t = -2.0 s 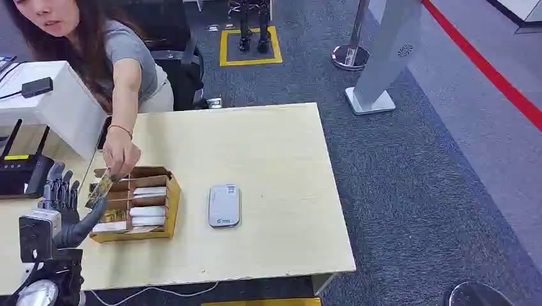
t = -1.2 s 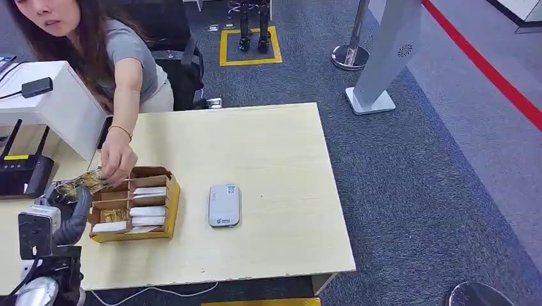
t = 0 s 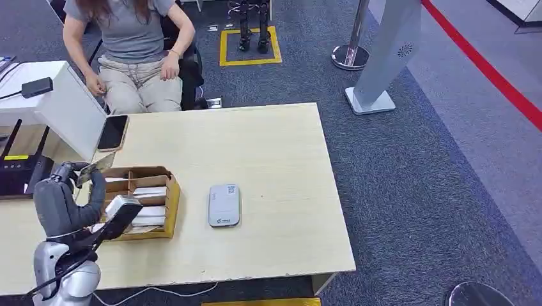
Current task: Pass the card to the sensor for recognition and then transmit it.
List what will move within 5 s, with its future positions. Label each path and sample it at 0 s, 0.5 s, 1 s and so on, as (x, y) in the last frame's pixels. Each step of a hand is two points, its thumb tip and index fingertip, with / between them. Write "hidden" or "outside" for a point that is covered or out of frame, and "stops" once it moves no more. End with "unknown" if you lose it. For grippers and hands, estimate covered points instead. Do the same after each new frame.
green and gold illustrated card: (96, 168) (151, 179) (166, 184) (182, 189) (200, 195) (217, 204) (218, 205) (218, 208) (218, 208) (151, 136) (121, 125)
grey five-fingered robot hand: (95, 172)/(87, 166) (150, 183)/(148, 177) (167, 188)/(167, 182) (184, 192)/(187, 186) (202, 199)/(207, 192) (218, 207)/(224, 202) (220, 209)/(227, 204) (219, 211)/(225, 207) (219, 211)/(225, 207) (156, 143)/(156, 134) (124, 130)/(118, 121)
human hand on the left: (104, 87)/(102, 93) (109, 67)/(108, 73) (124, 74)/(124, 81) (139, 82)/(140, 88) (149, 87)/(150, 94) (150, 83)/(152, 90) (148, 85)/(150, 93) stops
human hand on the right: (162, 74)/(163, 79) (174, 69)/(177, 75) (162, 84)/(162, 91) (149, 100)/(148, 107) (142, 108)/(139, 116) (128, 110)/(127, 116) outside outside outside (113, 96)/(113, 102) (139, 86)/(143, 114)

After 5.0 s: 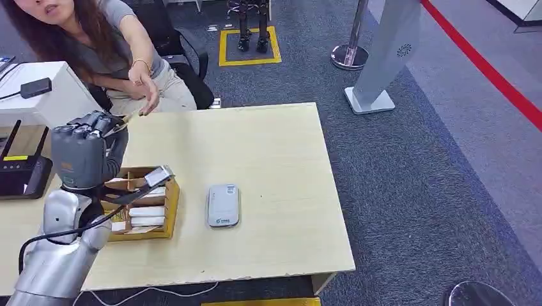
green and gold illustrated card: (121, 125) (69, 129) (73, 132) (113, 130) (154, 128) (146, 128) stops
grey five-fingered robot hand: (124, 130)/(118, 121) (62, 138)/(53, 130) (64, 139)/(53, 131) (60, 141)/(33, 123) (56, 144)/(14, 114) (66, 178)/(5, 187) (72, 219)/(35, 184) (95, 240)/(80, 190) (118, 250)/(108, 199) (137, 251)/(130, 201) (148, 247)/(146, 196)
human hand on the right: (139, 86)/(143, 114) (72, 85)/(91, 119) (82, 121)/(88, 129) (111, 118)/(119, 126) (141, 115)/(150, 123) (139, 106)/(141, 114) (130, 110)/(131, 116) stops

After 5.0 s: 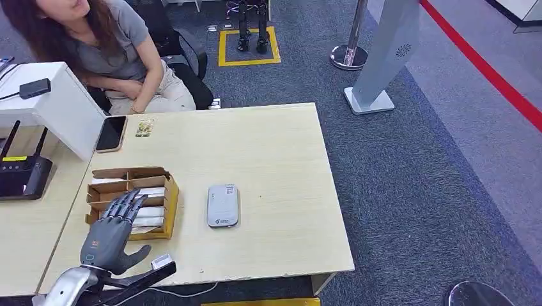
pale gold illustrated card: hidden hidden hidden hidden hidden hidden hidden (88, 159) (91, 133) (110, 127) (127, 122)
grey five-fingered robot hand: (148, 247)/(146, 196) (152, 241)/(154, 194) (151, 246)/(152, 199) (149, 238)/(150, 213) (148, 234)/(148, 221) (133, 228)/(133, 216) (109, 202)/(108, 193) (96, 166)/(97, 156) (99, 140)/(102, 129) (119, 137)/(123, 127) (132, 136)/(137, 122)
human hand on the right: (129, 112)/(130, 118) (129, 112)/(130, 118) (129, 112)/(130, 118) (129, 112)/(130, 118) (129, 112)/(130, 118) (129, 112)/(130, 118) (121, 98)/(122, 106) (103, 82)/(116, 104) (106, 97)/(125, 122) (122, 109)/(134, 120) (133, 114)/(142, 117)

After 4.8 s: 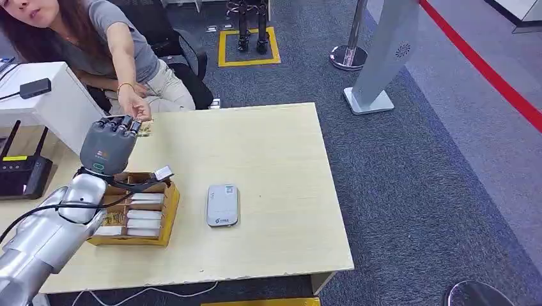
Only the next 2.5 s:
pale gold illustrated card: (122, 123) (133, 121) (145, 119) (160, 117) (182, 118) (182, 120)
grey five-fingered robot hand: (131, 135)/(136, 125) (132, 137)/(139, 117) (132, 139)/(141, 109) (137, 146)/(137, 106) (146, 182)/(112, 135) (125, 236)/(103, 187)
human hand on the right: (131, 116)/(139, 118) (136, 110)/(146, 114) (140, 105)/(153, 110) (150, 102)/(163, 108) (165, 108)/(174, 114) (137, 106)/(140, 112)

